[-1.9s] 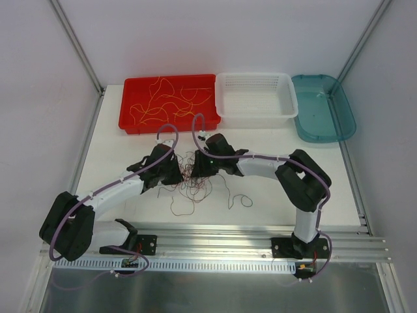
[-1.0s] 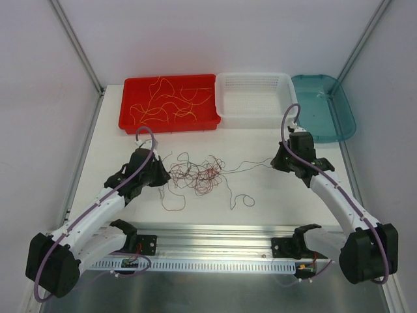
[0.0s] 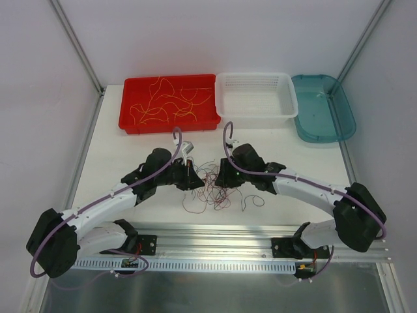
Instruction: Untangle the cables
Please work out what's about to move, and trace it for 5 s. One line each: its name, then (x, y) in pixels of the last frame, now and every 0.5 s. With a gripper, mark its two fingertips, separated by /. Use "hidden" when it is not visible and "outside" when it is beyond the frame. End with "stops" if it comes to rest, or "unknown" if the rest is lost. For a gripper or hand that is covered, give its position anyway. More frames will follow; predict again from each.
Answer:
thin red cable: (212, 190) (221, 184) (233, 185) (231, 186) (227, 189) (224, 178) (224, 180) (233, 174) (244, 164) (248, 179) (248, 181)
thin red cable: (208, 192) (216, 185) (225, 185) (224, 187) (222, 190) (219, 178) (217, 180) (228, 174) (241, 164) (245, 178) (245, 180)
thin black cable: (220, 187) (226, 185) (240, 183) (239, 184) (238, 186) (236, 183) (232, 184) (236, 176) (243, 165) (238, 176) (237, 177)
robot's left gripper: (203, 183)/(204, 183) (187, 174)/(190, 174) (185, 178)/(201, 180) (205, 174)/(221, 177) (214, 177)/(217, 178) (198, 166)/(199, 166) (175, 176)/(175, 176) (163, 176)/(163, 176) (138, 160)/(138, 159) (153, 179)/(162, 176) (176, 176)/(194, 173)
robot's right gripper: (215, 183)/(220, 182) (234, 176)/(234, 176) (240, 177)/(240, 177) (237, 180)/(237, 180) (235, 181)/(235, 181) (260, 173)/(260, 173) (272, 179)/(272, 179) (279, 179)/(279, 179) (307, 153)/(307, 153) (268, 177)/(271, 177) (256, 176)/(269, 176)

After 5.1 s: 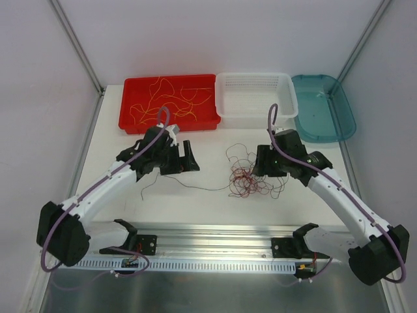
thin red cable: (248, 181) (247, 186) (247, 190) (246, 192) (251, 187) (259, 178) (255, 172) (251, 169) (247, 163) (229, 184) (229, 184)
thin red cable: (245, 180) (244, 185) (243, 189) (242, 190) (242, 185) (236, 170) (209, 162) (187, 167) (180, 172) (185, 182) (182, 181)
thin black cable: (237, 177) (237, 181) (238, 183) (238, 185) (244, 184) (254, 181) (241, 178) (229, 171) (227, 166) (218, 178) (218, 178)
robot's left gripper: (181, 171)/(199, 168) (208, 165)/(226, 163) (226, 172)/(242, 170) (239, 181)/(244, 180) (219, 164)/(220, 164) (158, 149)/(159, 148) (114, 132)/(114, 132) (106, 155)/(107, 155) (108, 165)/(109, 164) (134, 177)/(149, 170) (159, 173)/(179, 171)
robot's right gripper: (254, 172)/(267, 172) (246, 170)/(251, 171) (248, 177)/(248, 177) (245, 175)/(245, 175) (255, 175)/(255, 175) (280, 173)/(280, 173) (292, 171)/(292, 171) (319, 149)/(319, 149) (316, 135)/(316, 135) (266, 177)/(278, 182) (271, 172)/(283, 174)

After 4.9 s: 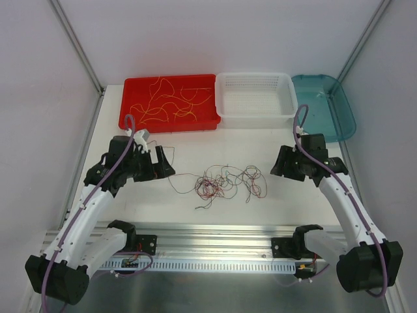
thin red cable: (229, 184) (229, 184) (227, 185) (226, 186) (226, 179) (241, 159) (255, 143) (249, 158) (245, 178) (241, 197) (242, 197)
thin red cable: (182, 181) (178, 180) (178, 181) (177, 181) (165, 179) (153, 173) (141, 167) (144, 169) (153, 176) (162, 183) (164, 182)
thin black cable: (218, 178) (218, 178) (218, 178) (217, 178) (208, 176) (196, 169) (186, 163) (186, 166) (194, 171) (201, 175) (200, 174)
robot's left gripper: (155, 174)/(175, 171) (193, 172)/(213, 175) (211, 181)/(230, 187) (208, 182)/(224, 186) (194, 180)/(195, 180) (174, 178)/(175, 178) (169, 172)/(170, 172) (177, 173)/(178, 173) (188, 181)/(208, 183) (182, 183)/(194, 182) (191, 188)/(192, 188)
robot's right gripper: (272, 172)/(284, 175) (264, 175)/(273, 177) (258, 178)/(266, 180) (256, 182)/(261, 182) (271, 164)/(271, 164) (333, 115)/(333, 115) (341, 106)/(341, 106) (311, 156)/(312, 156) (267, 171)/(282, 173) (215, 184)/(226, 182) (198, 193)/(204, 191)

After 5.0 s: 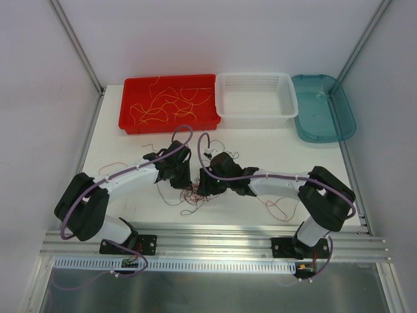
thin red cable: (241, 197) (248, 197) (255, 190) (262, 178) (259, 182) (250, 190) (248, 190) (240, 181) (201, 176) (199, 171) (208, 186)
thin red cable: (164, 183) (178, 181) (194, 180) (211, 179) (213, 188) (204, 194) (202, 194) (193, 187) (170, 185) (169, 179) (174, 192)
thin black cable: (200, 175) (206, 170) (214, 167) (223, 165) (225, 176) (218, 182) (214, 182) (216, 168) (205, 163) (206, 156) (208, 171)
robot's left gripper: (190, 188)/(192, 188) (173, 170)/(174, 169) (154, 176)/(155, 175) (134, 175)/(135, 174) (146, 177)/(163, 170) (189, 180)/(205, 182) (215, 185)/(220, 186) (199, 164)/(199, 164) (161, 163)/(162, 163) (157, 147)/(158, 147) (182, 167)/(182, 167)
robot's right gripper: (197, 193)/(205, 191) (222, 188)/(222, 188) (249, 179)/(249, 179) (295, 138)/(295, 138) (255, 167)/(255, 167) (239, 176)/(239, 176) (235, 177)/(235, 177) (253, 170)/(253, 170) (280, 172)/(280, 172) (300, 141)/(300, 141) (261, 171)/(275, 171)

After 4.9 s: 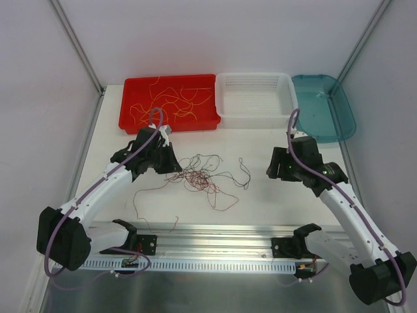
thin red cable: (208, 187) (208, 181) (208, 176) (213, 167) (237, 148) (253, 135) (230, 154) (214, 166) (210, 170) (210, 170) (212, 173)
thin red cable: (174, 193) (173, 187) (173, 183) (169, 180) (157, 179) (149, 178) (155, 181) (162, 185) stops
thin black cable: (209, 171) (201, 168) (198, 165) (193, 161) (181, 163) (172, 164) (178, 166) (188, 169) (194, 172) stops
robot's left gripper: (181, 169)/(181, 169) (182, 154)/(182, 154) (180, 149)/(181, 149) (153, 142)/(153, 142) (125, 145)/(126, 145) (118, 157)/(118, 156) (116, 160)/(117, 159) (155, 163)/(156, 163) stops
robot's right gripper: (268, 172)/(282, 173) (223, 178)/(234, 174) (211, 181)/(219, 178) (242, 162)/(242, 162) (325, 123)/(325, 123) (370, 99)/(370, 99) (316, 133)/(317, 133) (262, 168)/(277, 170) (219, 156)/(234, 158) (198, 152)/(208, 155) (214, 159)/(214, 159)

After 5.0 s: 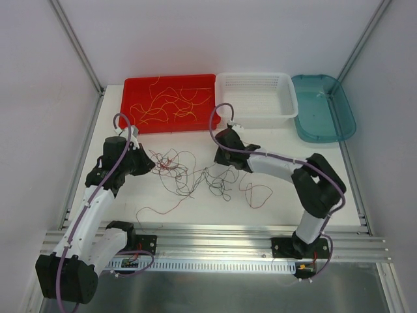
thin red cable: (212, 173) (230, 172) (248, 167) (261, 161) (245, 174) (238, 175) (237, 175) (237, 175) (251, 170) (269, 172) (280, 187)
thin red cable: (164, 186) (162, 185) (158, 185) (152, 185) (152, 185) (158, 185) (159, 185) (161, 185) (163, 184) stops
thin black cable: (195, 175) (193, 177) (187, 177) (178, 176) (177, 177) (181, 177) stops
robot's left gripper: (154, 163)/(154, 163) (148, 163)/(149, 163) (137, 167)/(138, 167) (115, 172)/(116, 172) (123, 170)/(123, 169) (135, 168)/(136, 167) (139, 168)/(140, 167) (140, 168)/(141, 168) (135, 169)/(136, 169) stops
robot's right gripper: (217, 158)/(217, 158) (279, 133)/(279, 133) (320, 129)/(320, 129) (356, 113)/(356, 113) (304, 155)/(311, 162) (253, 152)/(268, 149) (200, 164)/(209, 155) (194, 166)/(194, 166) (220, 126)/(220, 126) (265, 137)/(265, 137) (289, 170)/(297, 173)

